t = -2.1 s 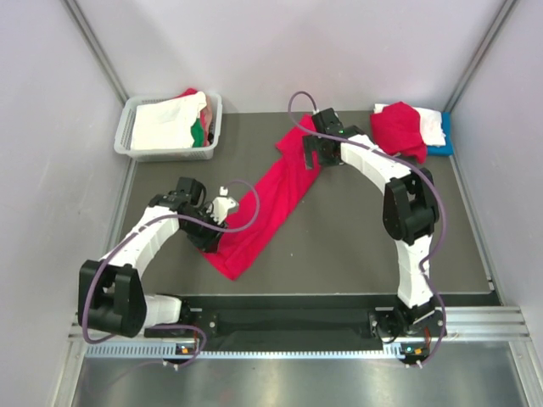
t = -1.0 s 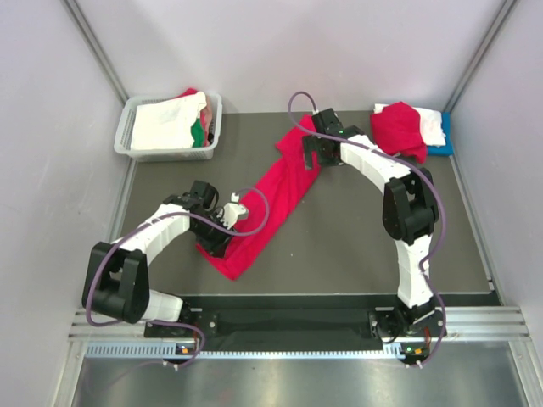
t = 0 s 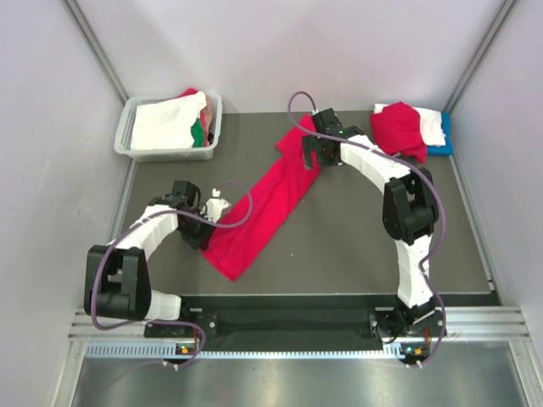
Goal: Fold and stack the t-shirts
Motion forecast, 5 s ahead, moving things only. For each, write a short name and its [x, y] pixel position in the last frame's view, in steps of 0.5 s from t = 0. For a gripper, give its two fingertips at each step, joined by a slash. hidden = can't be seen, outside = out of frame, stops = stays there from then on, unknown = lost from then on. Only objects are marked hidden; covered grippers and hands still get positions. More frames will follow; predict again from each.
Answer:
robot's left gripper: [206, 248]/[207, 249] [200, 248]/[201, 249] [197, 244]/[201, 247] [208, 244]/[213, 249] [209, 246]/[214, 251] [204, 237]/[219, 252] [207, 240]/[216, 248] [205, 241]/[215, 250] [204, 238]/[215, 248] [205, 242]/[215, 251] [210, 251]/[212, 253]

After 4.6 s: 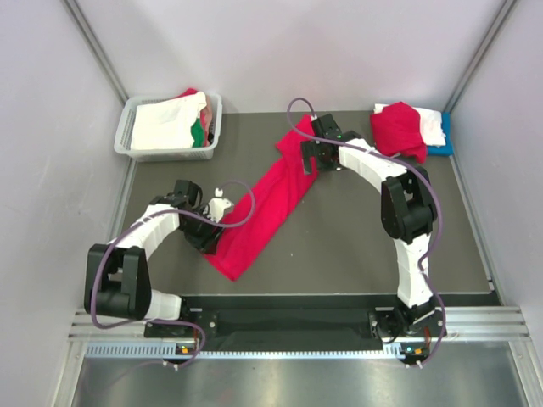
red t-shirt: [266, 200] [266, 200] [266, 200] [266, 200] [266, 200] [266, 200] [266, 200] [266, 200] [269, 201] [274, 204] [277, 206]
robot's left gripper: [206, 245]/[215, 253] [211, 252]/[211, 252] [205, 255]/[205, 255] [198, 250]/[206, 258] [193, 216]/[208, 229] [222, 239]/[232, 251] [220, 239]/[230, 252] [222, 241]/[231, 256] [227, 243]/[235, 258] [244, 253]/[251, 269] [253, 264]/[257, 281]
robot's right gripper: [309, 173]/[336, 169] [309, 173]/[336, 169] [309, 173]/[336, 169] [310, 173]/[336, 169] [310, 173]/[336, 169] [306, 162]/[332, 160] [310, 160]/[335, 159] [312, 160]/[337, 159] [307, 159]/[332, 158] [295, 165]/[320, 161] [295, 162]/[319, 159]

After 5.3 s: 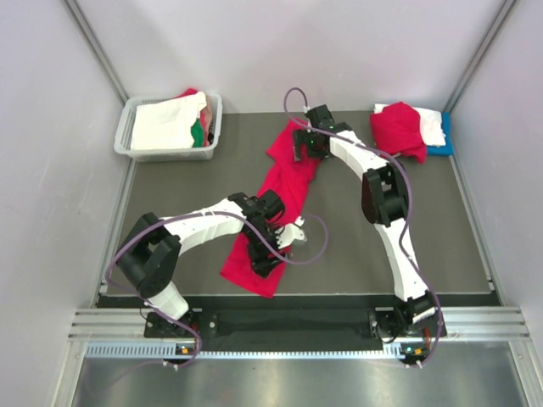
red t-shirt: [278, 207] [278, 207] [278, 207] [278, 207] [278, 207] [278, 207] [278, 207] [278, 207] [280, 205] [283, 202] [286, 200]
robot's left gripper: [263, 261]/[266, 278] [225, 228]/[233, 242] [223, 238]/[231, 253] [199, 233]/[210, 241] [181, 228]/[193, 232] [181, 226]/[194, 230] [179, 224]/[192, 228] stops
robot's right gripper: [296, 161]/[320, 158] [298, 163]/[324, 156] [288, 225]/[315, 214] [276, 287]/[301, 268] [258, 293]/[280, 269] [246, 291]/[264, 265] [252, 302]/[270, 276] [258, 298]/[270, 280] [265, 287]/[265, 287] [276, 294]/[276, 293] [286, 237]/[286, 237]

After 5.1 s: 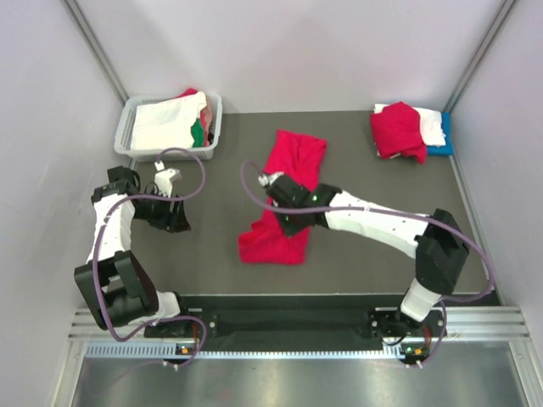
red t-shirt: [287, 199] [290, 188] stops
robot's left gripper: [178, 223]/[190, 227] [176, 224]/[188, 230] [174, 221]/[187, 227] [211, 215]/[224, 226] [235, 218]/[247, 227] [242, 226]/[253, 235] [251, 234]/[262, 242] [258, 243]/[268, 251] [244, 237]/[255, 243] [247, 232]/[257, 237] [247, 232]/[258, 237]
robot's right gripper: [286, 231]/[286, 231] [300, 195]/[300, 195] [294, 202]/[320, 192] [304, 203]/[331, 194] [296, 256]/[321, 247] [285, 253]/[308, 245] [281, 249]/[302, 242] [289, 253]/[309, 246] [293, 255]/[313, 248] [295, 252]/[314, 244] [291, 246]/[308, 239]

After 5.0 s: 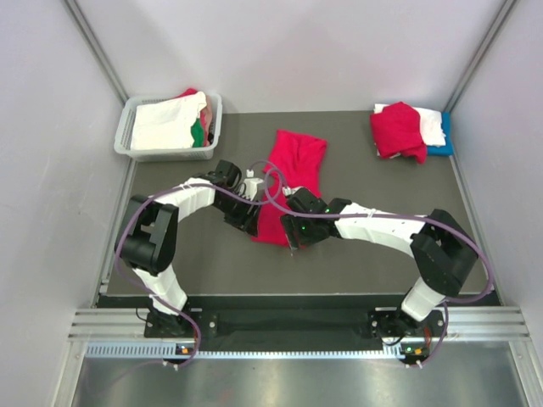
red t-shirt: [290, 188] [290, 188] [290, 190] [289, 196] [288, 200] [288, 193] [288, 191] [289, 187] [289, 182] [291, 178] [294, 174]
robot's left gripper: [247, 231]/[258, 236] [251, 235]/[262, 240] [257, 238]/[257, 238] [254, 242]/[254, 242] [251, 247]/[251, 247] [256, 191]/[256, 191] [254, 182]/[254, 182] [255, 174]/[255, 174] [261, 158]/[261, 158] [264, 156]/[264, 156] [262, 150]/[265, 152]
robot's right gripper: [291, 246]/[309, 239] [291, 245]/[305, 240] [297, 242]/[299, 242] [309, 253]/[310, 253] [312, 252]/[313, 251] [314, 204]/[315, 203] [311, 179]/[312, 179] [312, 178]/[313, 178] [318, 167]/[319, 166] [319, 167]/[320, 167] [320, 159]/[325, 158]

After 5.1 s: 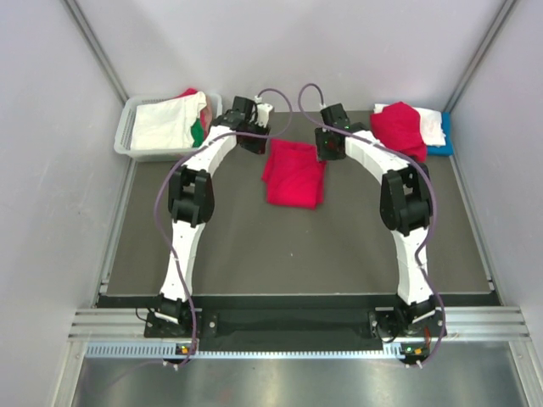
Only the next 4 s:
robot's left gripper: [256, 149]/[264, 152] [230, 137]/[246, 140] [186, 142]/[203, 143] [188, 174]/[205, 174] [229, 172]/[246, 178] [271, 197]/[287, 205] [296, 211]/[310, 220] [283, 196]/[299, 202] [273, 194]/[291, 198]
robot's right gripper: [320, 159]/[332, 158] [326, 155]/[351, 153] [295, 165]/[311, 160] [291, 186]/[313, 179] [305, 157]/[331, 152] [316, 160]/[340, 158] [315, 159]/[338, 157] [317, 164]/[340, 162] [320, 167]/[344, 165]

